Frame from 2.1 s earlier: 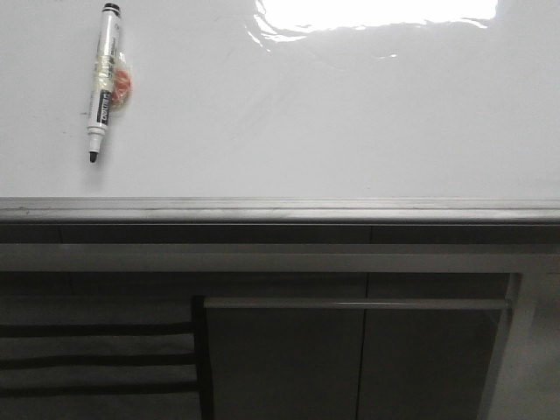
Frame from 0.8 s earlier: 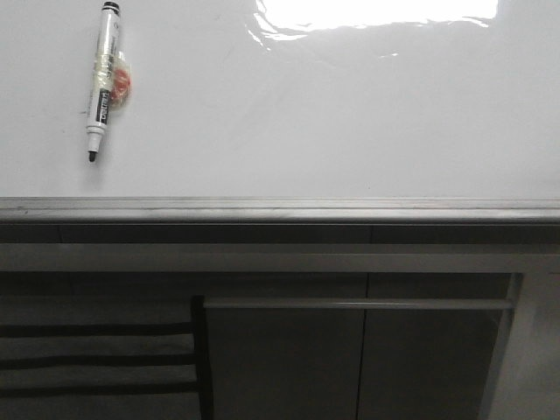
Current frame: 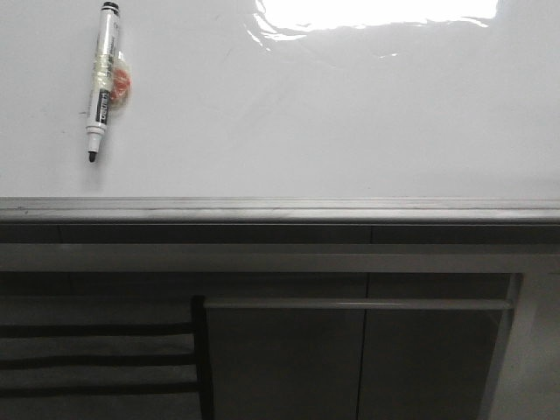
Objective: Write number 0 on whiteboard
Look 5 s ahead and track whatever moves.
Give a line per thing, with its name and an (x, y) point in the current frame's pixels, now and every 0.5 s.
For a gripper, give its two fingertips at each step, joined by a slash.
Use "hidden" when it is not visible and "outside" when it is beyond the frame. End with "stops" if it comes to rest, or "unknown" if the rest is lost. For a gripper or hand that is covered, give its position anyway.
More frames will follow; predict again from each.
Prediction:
white marker with taped red magnet: (103, 83) (103, 83) (103, 83) (105, 82) (127, 68) (202, 11) (173, 1) (167, 29) (174, 108) (182, 153) (203, 177)
left gripper: outside outside (64, 116)/(15, 102) (125, 117)/(80, 96) (134, 126)/(108, 110) (185, 79)/(160, 39) (155, 56)/(127, 13) (140, 89)/(114, 44) (132, 181)/(111, 135) (144, 222)/(124, 180) (167, 237)/(151, 197)
right gripper: outside outside outside outside outside outside outside outside (207, 84)/(243, 75) (219, 160)/(249, 137) (228, 163)/(252, 156)

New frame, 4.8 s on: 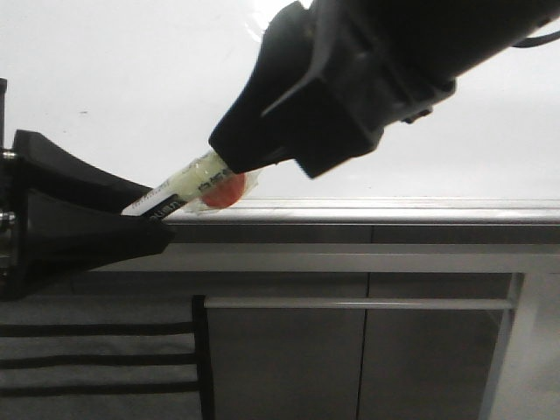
white marker with taped red magnet: (201, 174) (207, 183) (220, 148) (233, 113) (239, 100) (236, 105) (223, 84) (214, 82) (219, 129) (214, 148) (220, 112)
right gripper: (222, 157)/(249, 150) (240, 177)/(258, 166) (256, 145)/(273, 134) (272, 113)/(287, 102) (280, 101)/(294, 90) (274, 105)/(289, 95) (253, 86)/(269, 77) (240, 87)/(257, 74) (235, 128)/(254, 123) (226, 144)/(245, 137) (233, 106)/(252, 103)

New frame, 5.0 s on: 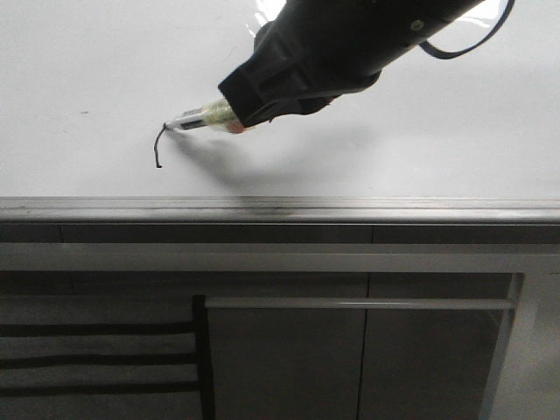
white marker with taped red magnet: (220, 112) (236, 131) (245, 153) (245, 179) (245, 206) (206, 199) (101, 178) (80, 176) (84, 172) (71, 151) (48, 121)
left gripper: outside outside outside outside outside outside (10, 234)/(0, 140) (59, 247)/(47, 155) (61, 226)/(49, 167) (56, 196)/(43, 157) (48, 160)/(33, 131)
right gripper: (233, 106)/(252, 103) (256, 127)/(269, 117) (271, 150)/(281, 134) (275, 174)/(284, 157) (279, 198)/(287, 179) (243, 191)/(255, 172) (147, 165)/(165, 147) (124, 162)/(146, 146) (123, 154)/(146, 141) outside outside

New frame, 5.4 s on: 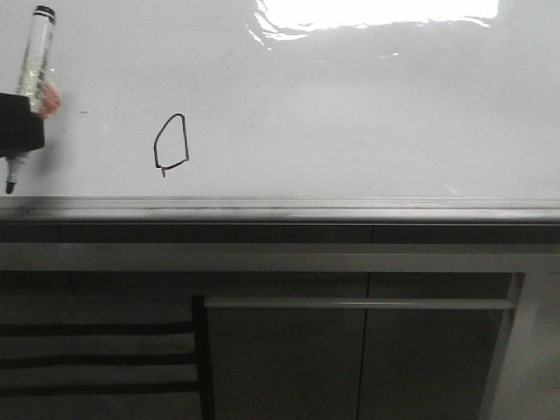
white marker with taped red magnet: (30, 96) (67, 123) (72, 125) (69, 129) (64, 137) stops
left gripper: (42, 131)/(24, 110) (86, 127)/(64, 119) (95, 132)/(70, 124) (98, 137)/(67, 123) (94, 147)/(53, 122) (68, 142)/(26, 119) (39, 122)/(0, 109) outside outside outside outside

